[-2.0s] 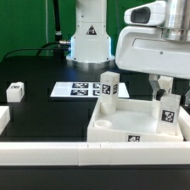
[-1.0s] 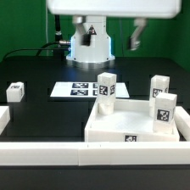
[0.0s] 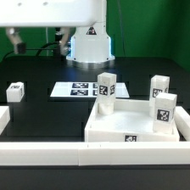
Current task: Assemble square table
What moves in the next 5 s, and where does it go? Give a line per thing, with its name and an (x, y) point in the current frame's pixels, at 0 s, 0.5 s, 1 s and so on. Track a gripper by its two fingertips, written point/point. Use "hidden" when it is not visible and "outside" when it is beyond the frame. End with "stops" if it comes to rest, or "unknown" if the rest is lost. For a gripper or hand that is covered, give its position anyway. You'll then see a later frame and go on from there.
gripper: (30, 50)/(65, 51) (20, 62)/(52, 63) (18, 78)/(45, 81) (20, 80)/(47, 82) (10, 82)/(37, 82) (4, 87)/(33, 86) (6, 86)/(34, 86) (1, 87)/(29, 87) outside/(25, 91) outside/(25, 93) (4, 93)/(24, 93)

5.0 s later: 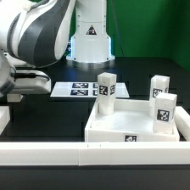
white table leg: (16, 92) (17, 91) (31, 79) (38, 74) (42, 71) (43, 72) (36, 73) (41, 69) (59, 68) (73, 67) (85, 69)
gripper: (4, 93)/(24, 93) (10, 91)/(21, 91) (23, 79)/(35, 79) (26, 79)/(38, 79) (33, 70)/(47, 69) (35, 67)/(49, 66) (28, 64)/(43, 65) (35, 58)/(49, 60) (57, 55)/(72, 56) (60, 56)/(76, 57) (84, 56)/(101, 57)

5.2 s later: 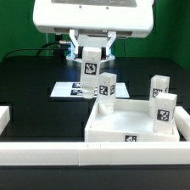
white square tabletop: (133, 123) (133, 123) (133, 123) (133, 123) (133, 123) (133, 123) (128, 123) stops
white table leg: (91, 71) (104, 79) (102, 88) (102, 93) (104, 100) (104, 104) (99, 106) (97, 107) stops
white table leg: (165, 115) (165, 115) (165, 115) (165, 115) (165, 115) (164, 114) (159, 114) stops
gripper: (83, 57)/(100, 58) (94, 64)/(111, 64) (94, 73)/(111, 74) (95, 79)/(112, 80) (96, 87)/(112, 88) (96, 91)/(113, 92) (93, 93)/(109, 94) (88, 84)/(124, 87) (87, 70)/(126, 71) (82, 78)/(120, 77) (81, 83)/(118, 80)

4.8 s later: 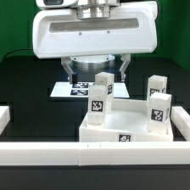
white square tabletop: (128, 123) (128, 123) (128, 123) (128, 123) (129, 123) (129, 123) (133, 121) stops
white table leg: (97, 107) (97, 107) (97, 107) (97, 107) (98, 107) (98, 107) (105, 107) (108, 108) stops
white table leg: (156, 94) (156, 94) (156, 94) (157, 94) (157, 93) (157, 93) (153, 91) (150, 90) stops
white table leg: (159, 114) (159, 114) (159, 114) (160, 114) (161, 114) (162, 113) (167, 110) (169, 108) stops
gripper: (78, 83)/(115, 81) (76, 89)/(114, 87) (76, 95)/(113, 94) (88, 96)/(105, 96) (88, 96)/(105, 96) (91, 96)/(104, 98) (100, 96)/(107, 100) (97, 94)/(112, 101) (90, 96)/(119, 100) (91, 99)/(128, 99) (97, 100)/(120, 98)

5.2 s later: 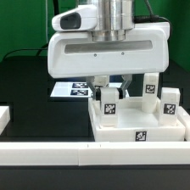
gripper: (100, 100)/(117, 99) (102, 99)/(118, 100) (109, 98)/(119, 101) (108, 97)/(122, 103) (98, 98)/(130, 102) (95, 100)/(132, 100) (93, 101)/(126, 99) (102, 100)/(118, 100) (103, 100)/(118, 101) (109, 99)/(118, 103) (105, 98)/(121, 104)

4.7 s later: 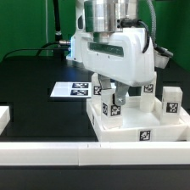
gripper: (109, 99)/(117, 103) (100, 98)/(127, 104) (95, 100)/(132, 101) (95, 100)/(131, 99) (96, 101)/(128, 96) (105, 99)/(120, 98) (105, 98)/(121, 99) (108, 97)/(121, 100) (106, 97)/(123, 101) (97, 97)/(134, 100) (95, 99)/(131, 98)

